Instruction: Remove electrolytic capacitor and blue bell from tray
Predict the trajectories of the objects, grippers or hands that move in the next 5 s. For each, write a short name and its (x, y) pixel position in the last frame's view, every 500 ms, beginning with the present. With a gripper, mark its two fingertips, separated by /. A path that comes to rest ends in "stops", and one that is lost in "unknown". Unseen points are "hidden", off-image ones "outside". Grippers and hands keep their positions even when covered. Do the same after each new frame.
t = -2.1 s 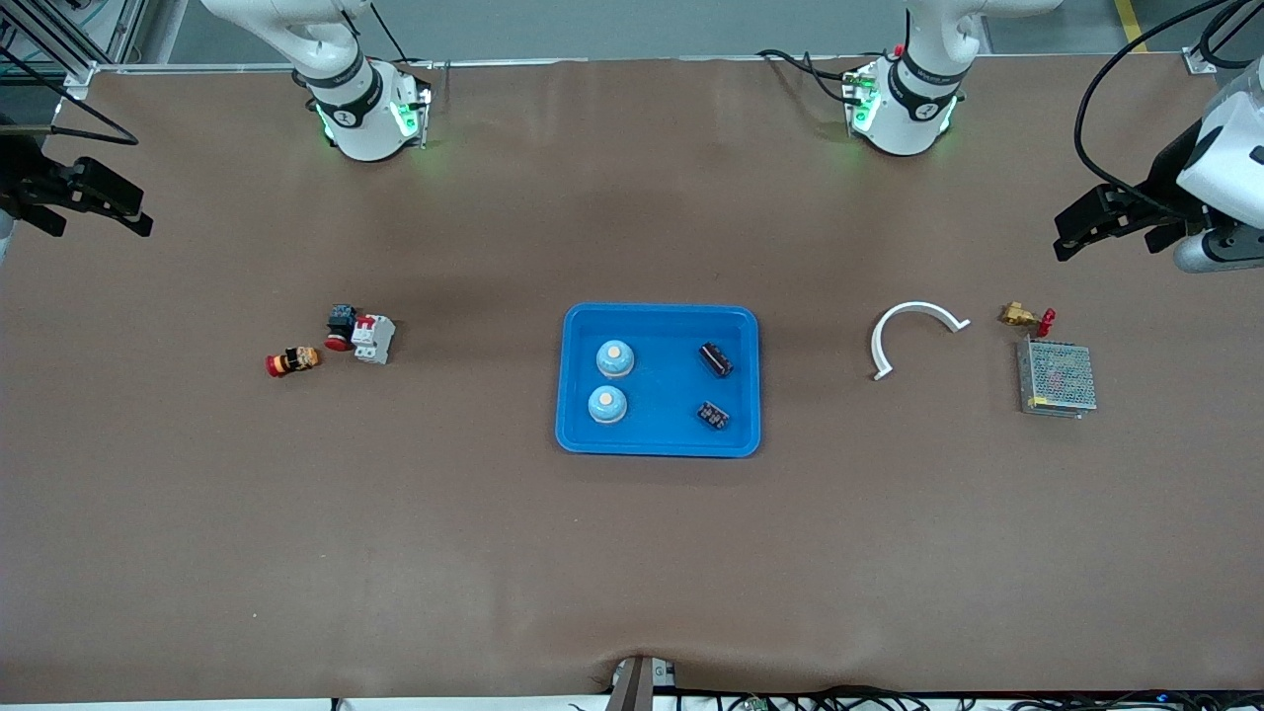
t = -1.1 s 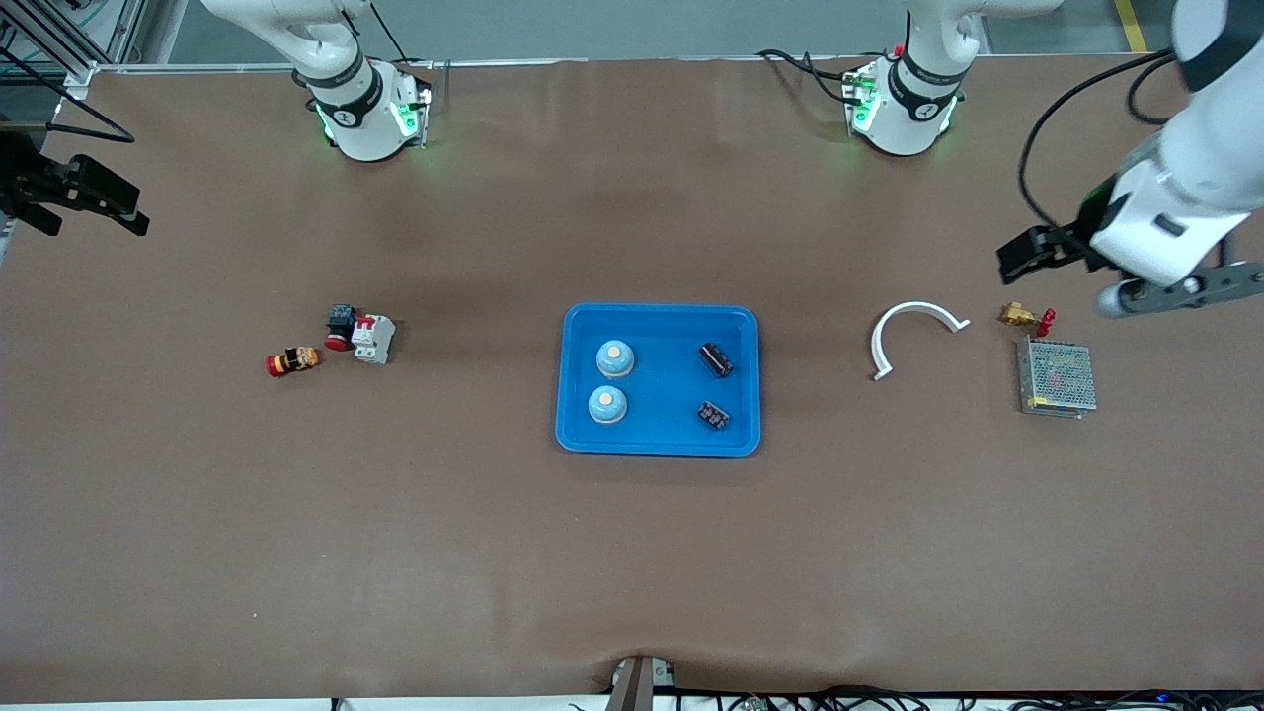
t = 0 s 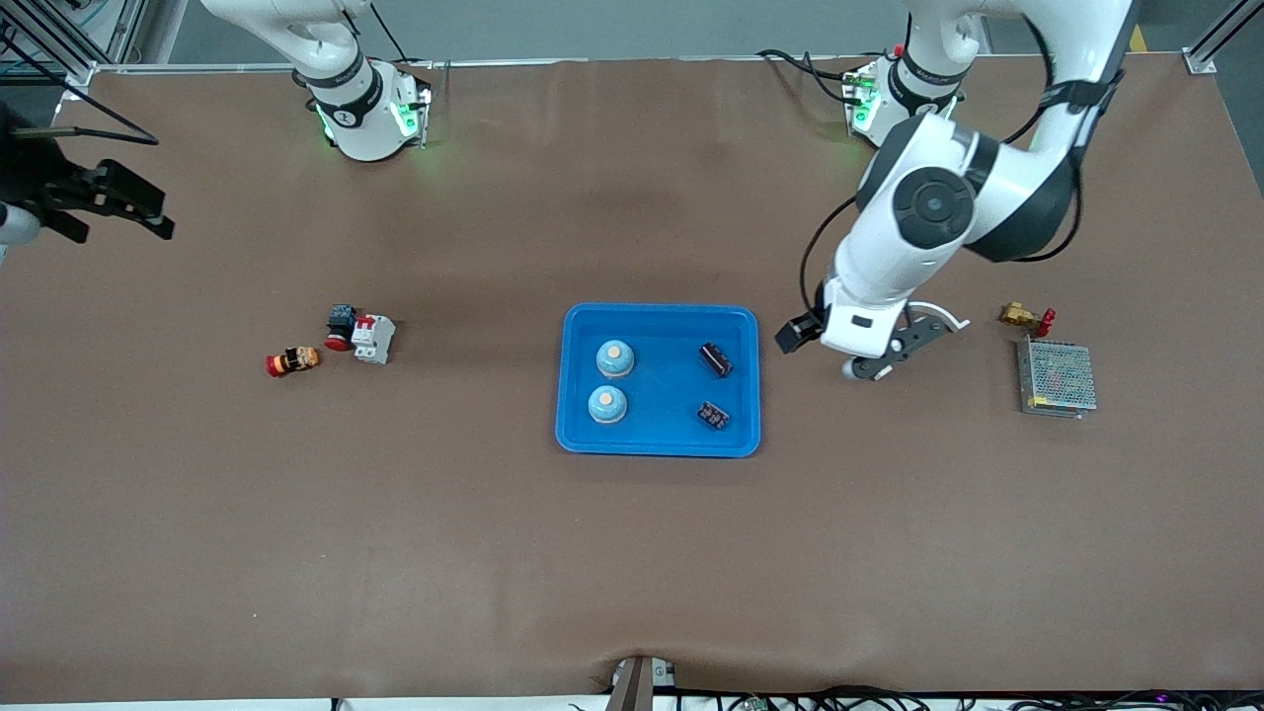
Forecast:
dark brown cylindrical capacitor: (715, 359) (715, 359) (715, 359) (715, 359) (715, 359) (713, 360) (733, 365) (845, 387) (914, 390) (941, 387) (918, 377)
robot's left gripper: (792, 345)/(843, 316) (730, 356)/(767, 328) (710, 367)/(737, 341) (703, 365)/(725, 344) (706, 364)/(723, 348) (708, 363)/(720, 352) (730, 369)/(744, 358) (847, 393)/(864, 383) (925, 394)/(942, 387) (938, 390)/(954, 384) (914, 379)/(930, 375)
robot's right gripper: (91, 237)/(170, 233) (214, 231)/(289, 229) (317, 250)/(388, 252) (375, 285)/(444, 287) (425, 320)/(490, 324) (483, 330)/(545, 335) (514, 339)/(574, 342) (544, 350)/(601, 350) (561, 349)/(615, 349) (572, 355)/(625, 354) (581, 360)/(632, 358)

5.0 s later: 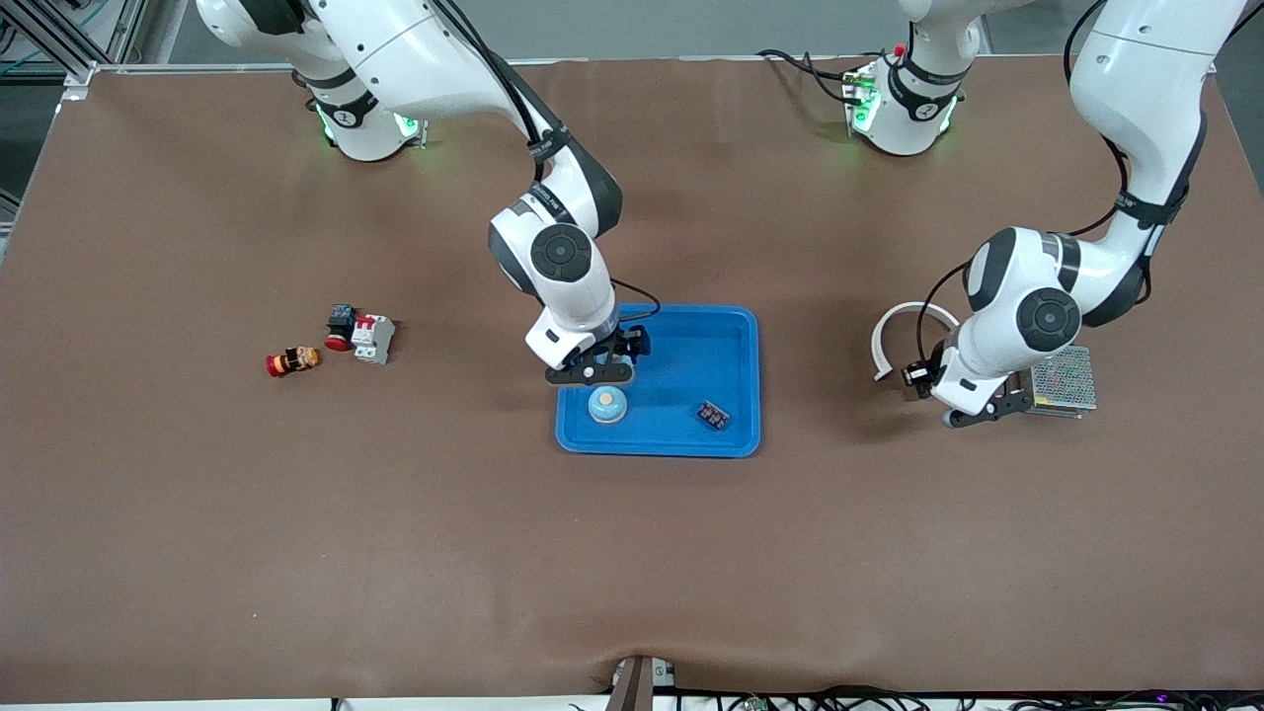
small black capacitor: (713, 415) (713, 415) (713, 415) (713, 415) (713, 415) (713, 415) (713, 415) (711, 416) (706, 419) (773, 416) (878, 403)
light blue bell: (614, 357) (614, 357) (614, 357) (614, 357) (614, 357) (614, 359) (614, 362) (551, 380) (456, 403) (364, 429) (330, 448)
robot's left gripper: (915, 380)/(931, 375) (907, 380)/(929, 373) (918, 403)/(970, 387) (861, 418)/(907, 389) (762, 423)/(794, 393) (721, 423)/(744, 397) (698, 418)/(720, 393) (703, 414)/(717, 398) (704, 423)/(716, 409) (783, 421)/(799, 409) (881, 405)/(900, 396)
robot's right gripper: (581, 360)/(632, 357) (586, 362)/(637, 359) (586, 363)/(636, 360) (589, 361)/(639, 357) (591, 361)/(639, 358) (600, 363)/(634, 360) (596, 367)/(631, 365) (528, 376)/(567, 371) (433, 409)/(471, 396) (347, 439)/(384, 419) (311, 459)/(344, 435)

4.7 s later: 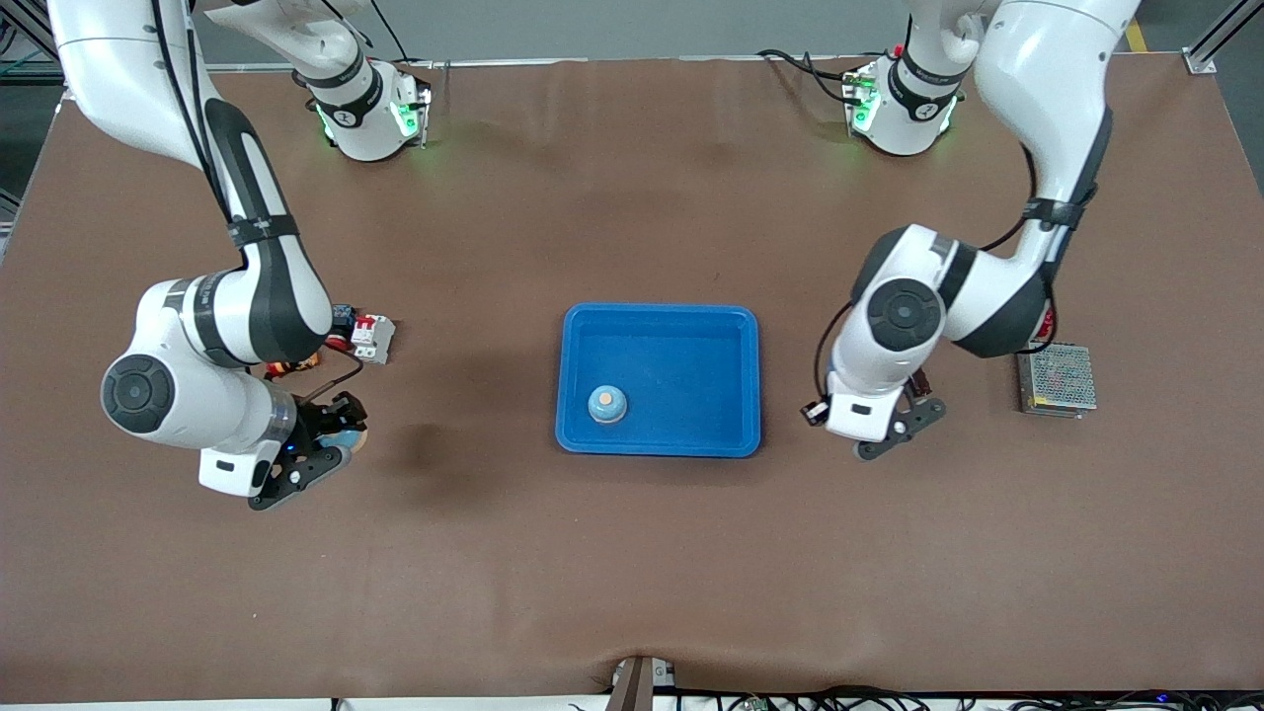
small black capacitor: (818, 413) (919, 397) (982, 391) stops
light blue bell: (342, 438) (322, 454) (308, 466) (306, 468) (306, 468) (306, 468) (306, 468) hidden (306, 468) stops
robot's left gripper: (824, 416)/(842, 405) (923, 400)/(942, 393) (981, 395)/(1000, 391) (973, 392)/(992, 389) (964, 397)/(1004, 390) (978, 420)/(1034, 411) (970, 430)/(1030, 420) (1005, 424)/(1073, 410) (1043, 383)/(1118, 366) (1091, 318)/(1173, 308) (1075, 267)/(1164, 258)
robot's right gripper: (326, 446)/(362, 425) (303, 469)/(333, 443) (290, 482)/(317, 455) (293, 484)/(319, 457) (289, 487)/(321, 454) (286, 493)/(326, 455) (311, 470)/(359, 443) (397, 427)/(454, 420) (482, 405)/(538, 415) (529, 392)/(583, 409) (567, 391)/(619, 406)

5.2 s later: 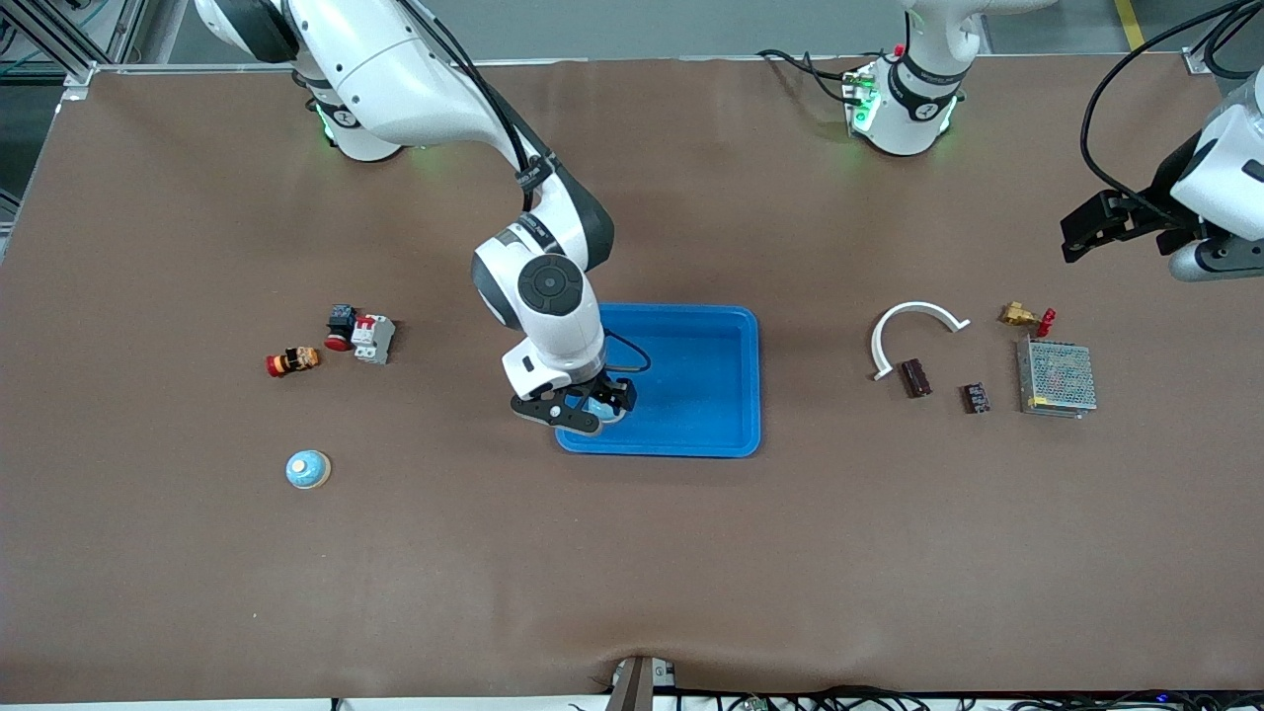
light blue bell: (606, 405) (606, 405) (606, 405) (606, 405) (606, 405) (606, 405) (606, 408) (572, 418) (508, 434) (438, 453) (368, 471)
robot's right gripper: (564, 394)/(616, 408) (568, 401)/(619, 414) (577, 400)/(626, 413) (583, 399)/(632, 412) (586, 402)/(628, 413) (591, 405)/(625, 413) (592, 409)/(626, 418) (561, 410)/(597, 418) (460, 433)/(500, 435) (383, 463)/(424, 457) (336, 480)/(376, 468)

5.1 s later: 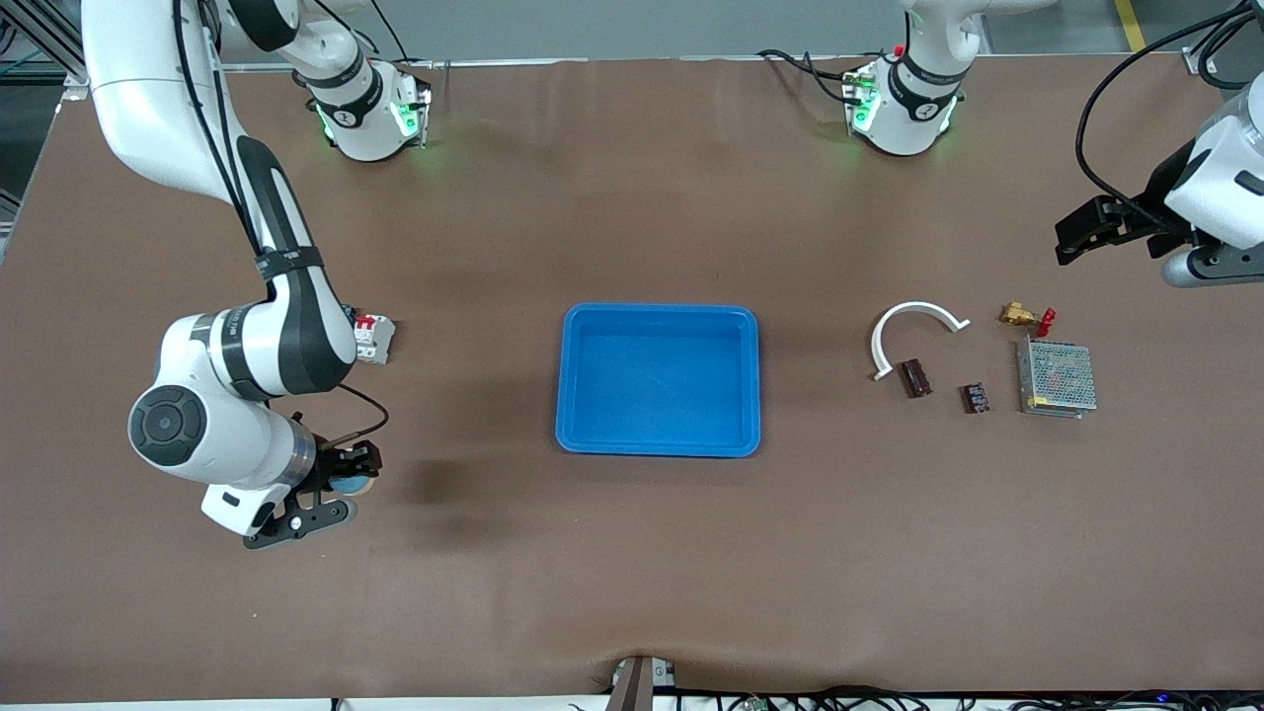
robot's right gripper: (333, 484)/(373, 471) (329, 494)/(366, 477) (336, 499)/(371, 481) (339, 499)/(372, 479) (340, 499)/(372, 478) (345, 497)/(376, 476) (343, 498)/(378, 474) (336, 499)/(382, 469) (291, 443)/(345, 417) (205, 339)/(273, 317) (130, 262)/(207, 246)

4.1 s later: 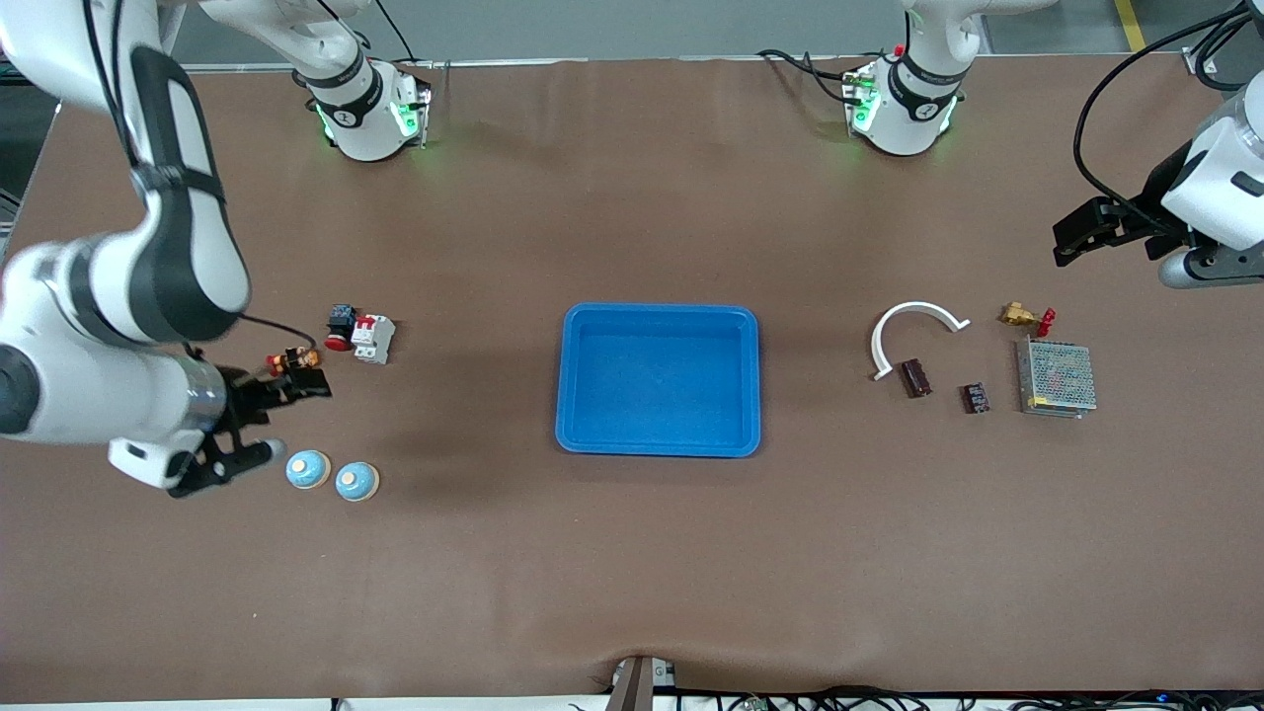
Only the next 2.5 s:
robot's right gripper: (269, 415)/(327, 390) (180, 311)/(252, 291) (110, 252)/(187, 238) (93, 247)/(170, 237) stops

